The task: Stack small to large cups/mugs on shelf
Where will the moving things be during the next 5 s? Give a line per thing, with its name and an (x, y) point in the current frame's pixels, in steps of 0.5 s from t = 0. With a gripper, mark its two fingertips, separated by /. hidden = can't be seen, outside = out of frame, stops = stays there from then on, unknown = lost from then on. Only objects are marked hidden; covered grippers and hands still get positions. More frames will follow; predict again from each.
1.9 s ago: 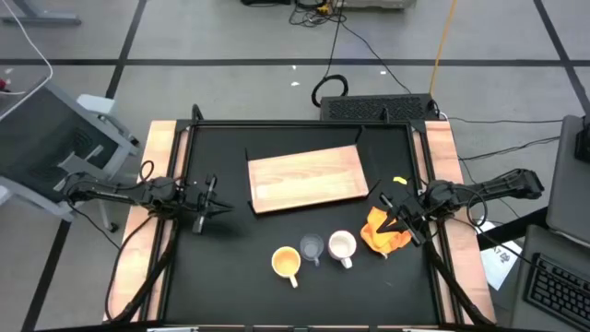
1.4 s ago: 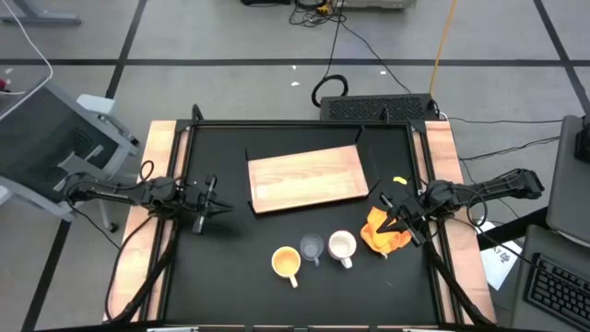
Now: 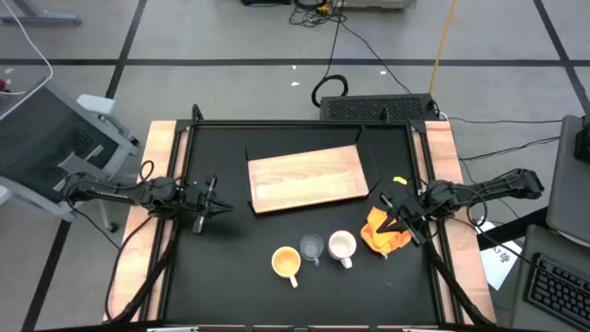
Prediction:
right gripper: (377, 232)/(376, 231) (379, 231)/(378, 230) (379, 230)/(378, 228) (373, 223)/(372, 222) (368, 221)/(367, 219) (357, 220)/(356, 219) (342, 224)/(341, 222) (341, 228)/(340, 226) (345, 230)/(342, 228) (347, 231)/(344, 229) (352, 236)/(343, 233)

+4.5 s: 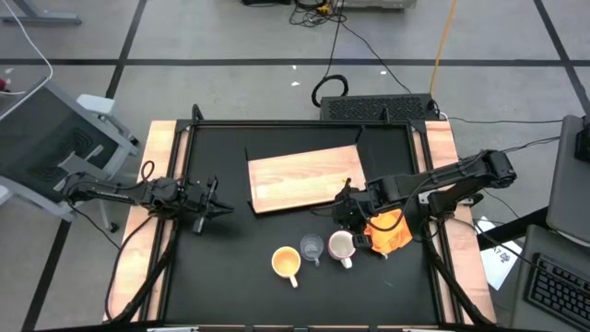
right gripper: (347, 231)/(344, 229) (352, 236)/(343, 233) (355, 240)/(343, 237) (357, 243)/(342, 240) (356, 248)/(340, 245) (356, 250)/(340, 246) (355, 249)/(345, 246) (354, 248)/(350, 246) (351, 244)/(348, 243) stops

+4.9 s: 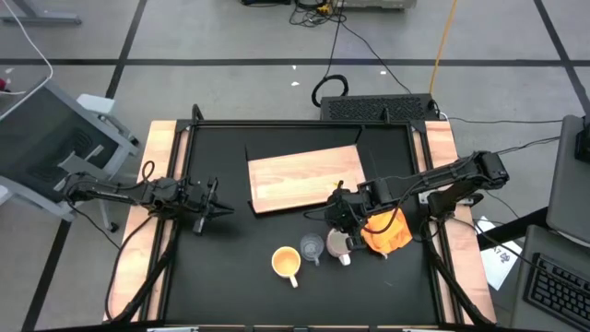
white mug: (340, 244) (340, 243) (336, 229) (338, 223) (338, 222) (333, 206) (333, 192) (326, 187) (317, 184) (309, 180) (301, 177)
right gripper: (351, 242)/(348, 240) (351, 241)/(348, 239) (348, 226)/(344, 224) (349, 220)/(346, 218) (349, 219)/(345, 217) (344, 202)/(340, 201) (342, 187)/(338, 187) (335, 181)/(331, 181) (325, 178)/(322, 178) (317, 173)/(314, 173) (309, 170)/(306, 171)

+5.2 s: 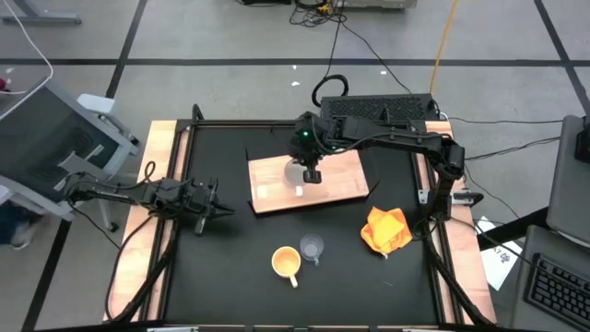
white mug: (297, 176) (297, 181) (300, 185) (304, 187) (305, 188) (302, 188) stops
right gripper: (305, 170)/(302, 171) (306, 174)/(303, 175) (308, 178)/(305, 179) (313, 180)/(310, 181) (313, 181)/(310, 182) (310, 181)/(308, 182) (310, 181)/(307, 182) (309, 178)/(306, 179) (309, 178)/(304, 178) (313, 180)/(299, 175) (314, 178)/(299, 173)

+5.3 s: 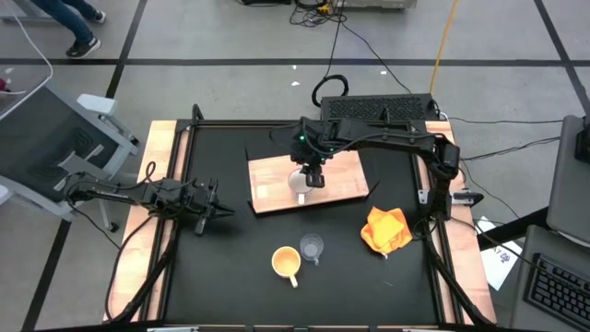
right gripper: (314, 177)/(300, 172) (314, 175)/(300, 171) (315, 172)/(301, 168) (323, 170)/(307, 165) (330, 167)/(314, 161) (349, 168)/(335, 163) (362, 176)/(352, 172) (362, 196)/(359, 194) (365, 200)/(363, 198) (369, 207)/(367, 205) (371, 212)/(370, 210)

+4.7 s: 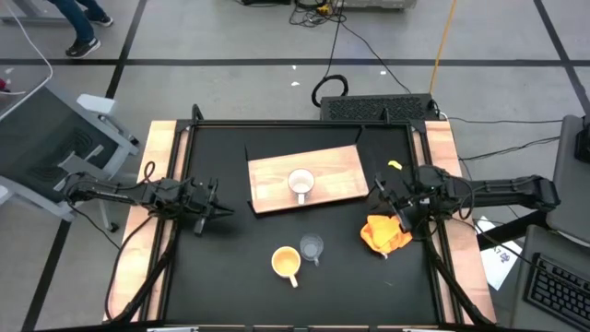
left gripper: (235, 214)/(235, 211) (235, 214)/(235, 211) (235, 214)/(235, 211) (235, 214)/(235, 211) (235, 214)/(235, 211) (235, 208)/(235, 205) (233, 190)/(233, 187) (237, 171)/(237, 169) (250, 160)/(250, 157) (266, 154)/(266, 151) (286, 155)/(286, 152)
right gripper: (371, 210)/(370, 208) (371, 213)/(370, 211) (372, 218)/(371, 216) (372, 223)/(372, 222) (373, 229)/(372, 227) stops

